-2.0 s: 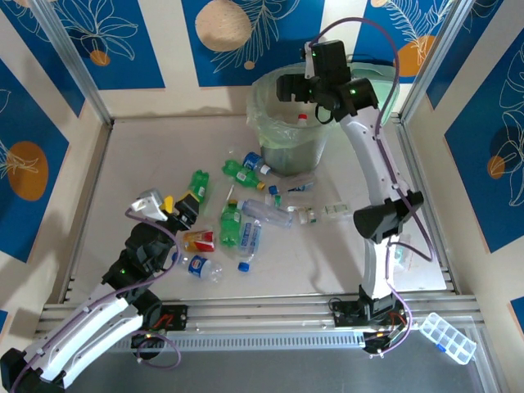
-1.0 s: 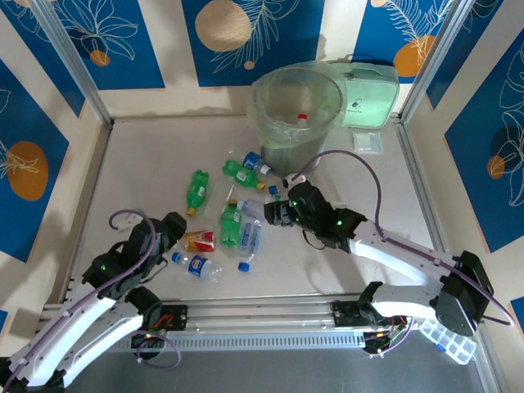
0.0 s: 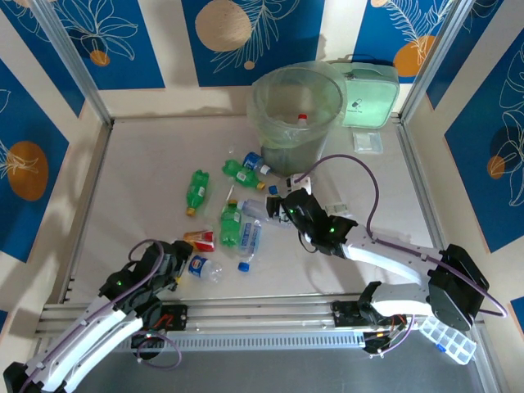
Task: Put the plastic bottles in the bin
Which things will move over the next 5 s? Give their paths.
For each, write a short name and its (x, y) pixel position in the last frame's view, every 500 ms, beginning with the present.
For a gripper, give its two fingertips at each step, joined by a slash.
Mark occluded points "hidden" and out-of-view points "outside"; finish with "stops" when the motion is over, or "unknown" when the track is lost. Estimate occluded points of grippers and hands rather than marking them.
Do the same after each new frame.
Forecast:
clear Pepsi bottle with blue cap: (199, 267) (199, 266) (204, 260) (199, 259) (203, 243) (218, 223) (242, 211) (251, 209) (251, 210) (262, 185) (286, 121)
robot's left gripper: (180, 272)/(190, 250) (185, 270)/(192, 253) (192, 263)/(197, 248) (186, 262)/(191, 249) (190, 240)/(198, 233) (207, 214)/(217, 212) (232, 200)/(239, 200) (243, 196)/(246, 198) (246, 198)/(248, 201) (208, 191)/(217, 201) (170, 208)/(190, 204)
robot's right gripper: (274, 198)/(297, 195) (274, 198)/(296, 195) (275, 197)/(297, 195) (275, 197)/(297, 195) (277, 196)/(299, 194) (280, 194)/(303, 193) (262, 208)/(283, 198) (246, 227)/(260, 212) (253, 212)/(258, 207) (257, 211)/(263, 205) (280, 130)/(291, 127)

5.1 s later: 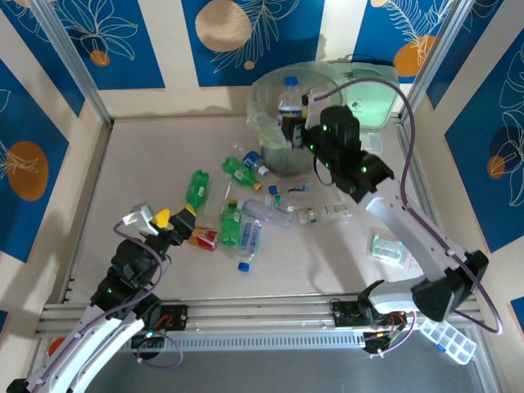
clear Pepsi bottle with blue cap: (291, 108) (302, 97) (297, 106) (293, 113) hidden hidden hidden hidden hidden hidden hidden
robot's left gripper: (168, 210)/(189, 205) (167, 211)/(188, 205) (167, 211)/(188, 205) (165, 217)/(188, 208) (160, 223)/(182, 210) (158, 227)/(179, 206) (173, 187)/(200, 176) (186, 186)/(209, 177) (187, 188)/(205, 180) (187, 186)/(200, 181) (185, 162)/(198, 158)
robot's right gripper: (288, 117)/(299, 115) (301, 95)/(312, 94) (278, 114)/(290, 113) (274, 121)/(295, 118) (278, 98)/(303, 94) (264, 193)/(286, 183) (257, 208)/(277, 198) (255, 209)/(275, 199) (253, 212)/(272, 201) stops

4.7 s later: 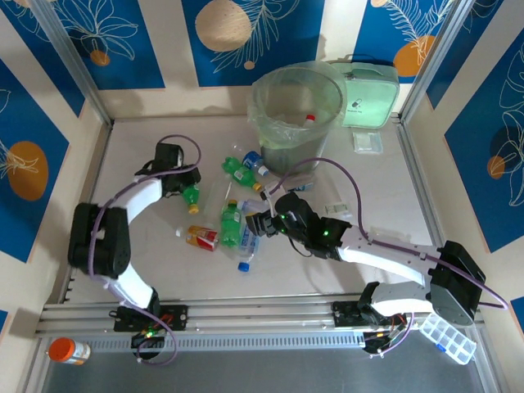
green bottle with yellow cap: (189, 188) (204, 179) (216, 193) (221, 201) (219, 199) (224, 196) (241, 183) (265, 149) (288, 116) (294, 111) (289, 121)
robot's left gripper: (181, 181)/(194, 176) (198, 168)/(210, 165) (220, 184)/(225, 183) (219, 184)/(221, 187) (217, 184)/(219, 186) (217, 184)/(220, 188) (206, 186)/(215, 195) (165, 199)/(184, 193) (173, 205)/(194, 196) stops
robot's right gripper: (251, 215)/(270, 204) (251, 212)/(270, 200) (254, 208)/(269, 195) (227, 216)/(238, 203) (214, 209)/(220, 202) (215, 207)/(220, 201) (236, 195)/(247, 188) (277, 115)/(293, 111) (295, 106)/(311, 104) (289, 126)/(304, 123) (287, 127)/(310, 122)

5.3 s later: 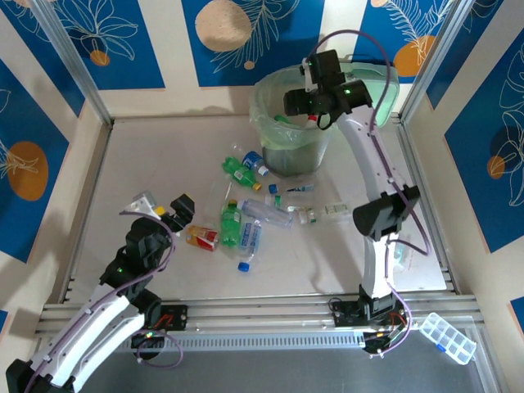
bottle with red and gold label: (200, 237) (200, 237) (200, 237) (200, 237) (200, 236) (199, 234) (202, 230) (212, 225) (223, 219) (232, 216) (238, 216)
robot's left gripper: (163, 207)/(186, 195) (150, 225)/(169, 202) (162, 239)/(179, 215) (180, 240)/(193, 219) (183, 237)/(192, 223) (183, 234)/(190, 222) (179, 230)/(185, 218) (177, 212)/(184, 203) (202, 196)/(209, 194) (228, 197)/(234, 198) (233, 198)/(239, 200)
robot's right gripper: (292, 106)/(318, 102) (258, 154)/(283, 143) (266, 203)/(287, 192) (255, 206)/(274, 195) (255, 206)/(274, 194) (254, 206)/(274, 194) (254, 203)/(274, 191) (259, 203)/(279, 193) (251, 210)/(270, 197) (233, 224)/(249, 210) (235, 223)/(246, 214)

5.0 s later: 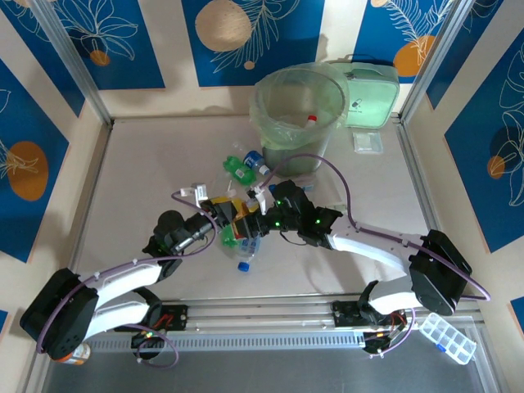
bottle with red and gold label: (238, 216) (245, 210) (270, 160) (303, 81) (300, 95) (296, 117) (298, 123) stops
robot's left gripper: (233, 198)/(238, 200) (213, 191)/(226, 195) (180, 206)/(198, 199) (181, 208)/(199, 201) (182, 209)/(200, 201) (181, 207)/(199, 200) (180, 207)/(200, 200) (185, 203)/(208, 196) (197, 192)/(225, 191) (205, 197)/(228, 195) (209, 199)/(224, 198)
robot's right gripper: (235, 223)/(246, 214) (240, 217)/(250, 209) (254, 191)/(267, 183) (296, 90)/(312, 88) (295, 103)/(310, 99) (295, 123)/(316, 113) (298, 106)/(322, 97) (266, 170)/(286, 161) (261, 214)/(278, 204) (271, 201)/(289, 193) (270, 203)/(288, 196)

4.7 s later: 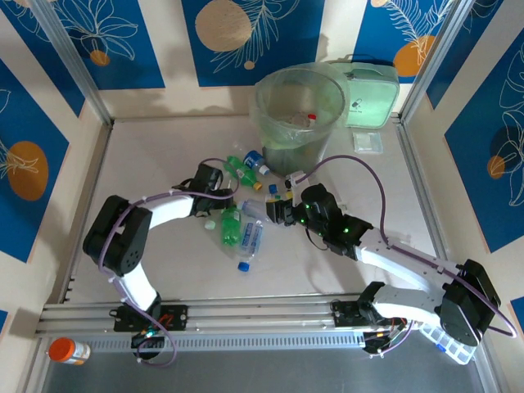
clear square bottle with white cap: (217, 198) (214, 193) (213, 185) (237, 201) (256, 211) (261, 212) (260, 212) (260, 212) (268, 194) (288, 136) (295, 122)
green bottle with yellow cap: (231, 224) (229, 227) (223, 229) (214, 229) (204, 226) (200, 225) stops
robot's left gripper: (207, 199)/(227, 198) (210, 198)/(224, 198) (207, 185)/(222, 186) (232, 199)/(246, 206) (252, 209)/(264, 218) (257, 213)/(270, 223) (253, 207)/(267, 217) (249, 205)/(268, 219) (197, 200)/(218, 209) (186, 201)/(207, 205) (189, 202)/(212, 206)
robot's right gripper: (270, 202)/(288, 195) (270, 203)/(287, 196) (272, 200)/(288, 194) (275, 202)/(293, 196) (267, 200)/(283, 196) (262, 201)/(273, 200) (256, 207)/(263, 204) (259, 208)/(266, 205) (262, 200)/(273, 193) (291, 118)/(307, 113) (303, 69)/(320, 66)

